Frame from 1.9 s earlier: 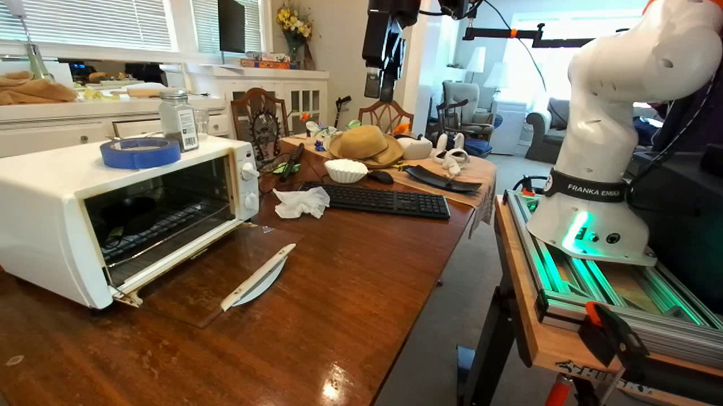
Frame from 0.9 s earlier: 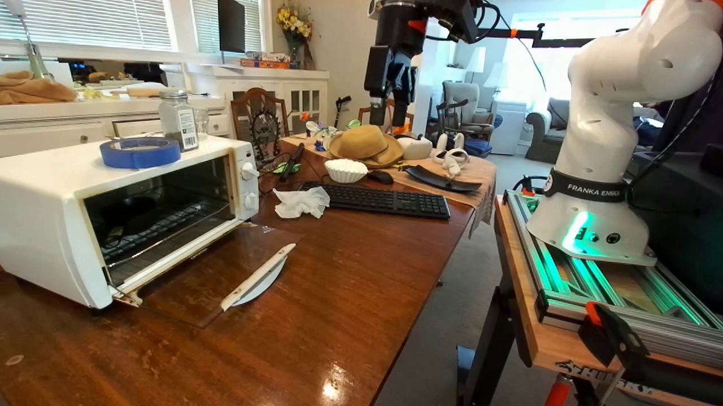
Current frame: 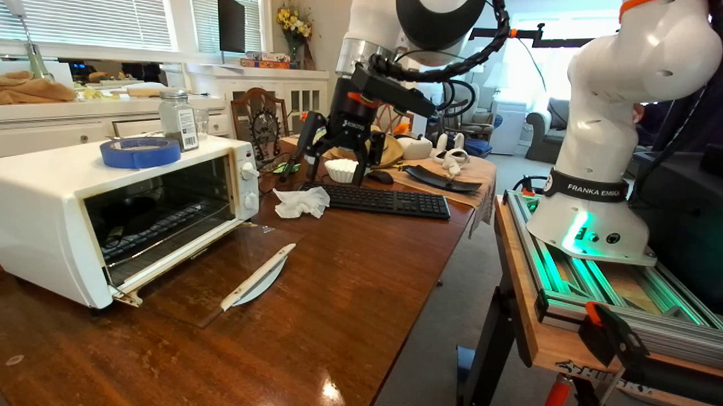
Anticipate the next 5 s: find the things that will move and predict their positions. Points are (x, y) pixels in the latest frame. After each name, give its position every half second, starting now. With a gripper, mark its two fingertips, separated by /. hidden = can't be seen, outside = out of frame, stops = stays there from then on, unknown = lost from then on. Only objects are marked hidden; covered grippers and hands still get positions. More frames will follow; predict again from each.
gripper: (354, 185)/(313, 179) (344, 194)/(301, 189) (325, 214)/(281, 200) (295, 225)/(251, 207) (243, 237)/(193, 217) (234, 240)/(182, 220) (230, 246)/(180, 219) (222, 247)/(176, 219) (199, 247)/(152, 215) (198, 232)/(156, 196) (198, 243)/(158, 207)

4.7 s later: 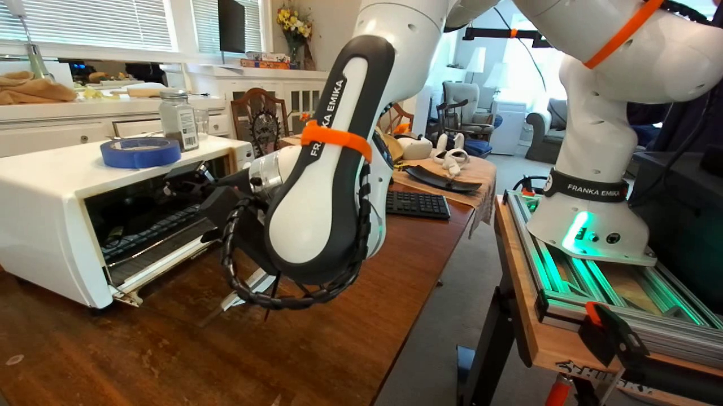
black measuring cup: (133, 213) (133, 213) (133, 213) (133, 213) (133, 213) (133, 213) (133, 213) (133, 213) (131, 212) (134, 214) (157, 212)
gripper: (200, 236)/(159, 201) (189, 246)/(149, 208) (162, 246)/(129, 208) (146, 239)/(131, 220) (133, 242)/(117, 221) (123, 251)/(109, 233) (105, 245)/(93, 230) (93, 238)/(90, 234) (94, 233)/(92, 230) (119, 235)/(118, 232) (127, 225)/(125, 222)

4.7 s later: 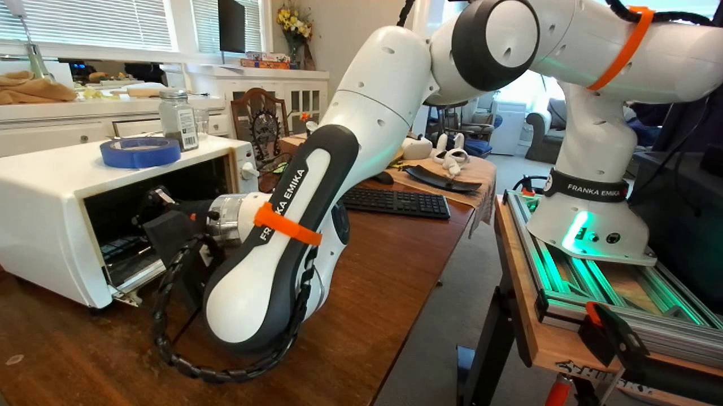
black measuring cup: (136, 215) (175, 210) (214, 204) (247, 194) (262, 174) (263, 154) (273, 137) (281, 132) (269, 128) (251, 104) (251, 92)
gripper: (124, 230)/(122, 227) (126, 222)/(124, 218) (185, 224)/(184, 220) (240, 198)/(239, 195) (250, 185)/(248, 182) (251, 170)/(249, 168) (263, 165)/(261, 163) (276, 164)/(274, 163) (262, 155)/(260, 152) (225, 116)/(223, 113) (226, 103)/(225, 100)

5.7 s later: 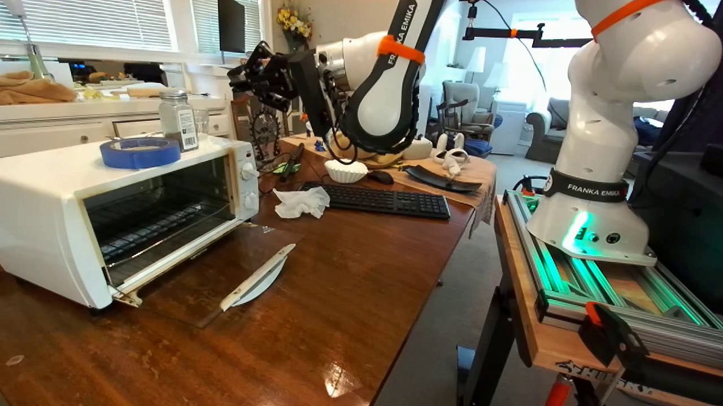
black measuring cup: (251, 76) (249, 77) (247, 78) (245, 77) (243, 73) (243, 72) (238, 77) (229, 74) (222, 73) (219, 75) (217, 78)
gripper: (232, 88)/(230, 85) (242, 86)/(241, 84) (242, 91)/(241, 88) (245, 95)/(244, 92) (244, 89)/(242, 87) (244, 88)/(242, 85) (241, 94)/(239, 92) (232, 95)/(230, 93) (228, 98)/(226, 96) (227, 102)/(225, 100) (230, 107)/(228, 106)

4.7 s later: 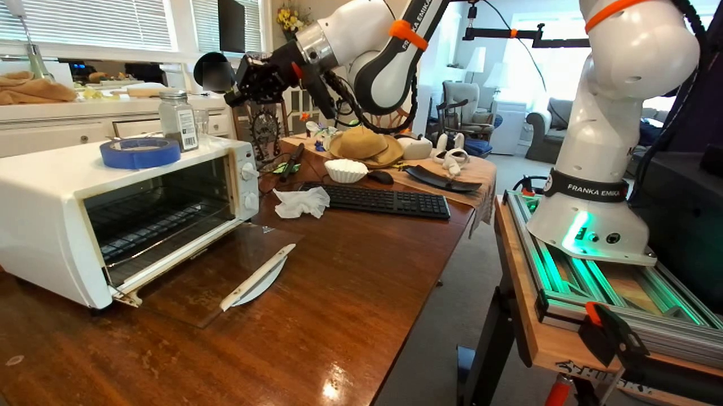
gripper: (228, 103)/(226, 102) (230, 109)/(229, 108) (230, 114)/(228, 113) (232, 115)/(230, 114) (233, 116)/(231, 115) (228, 115)/(226, 115) (231, 118)/(229, 118) stops

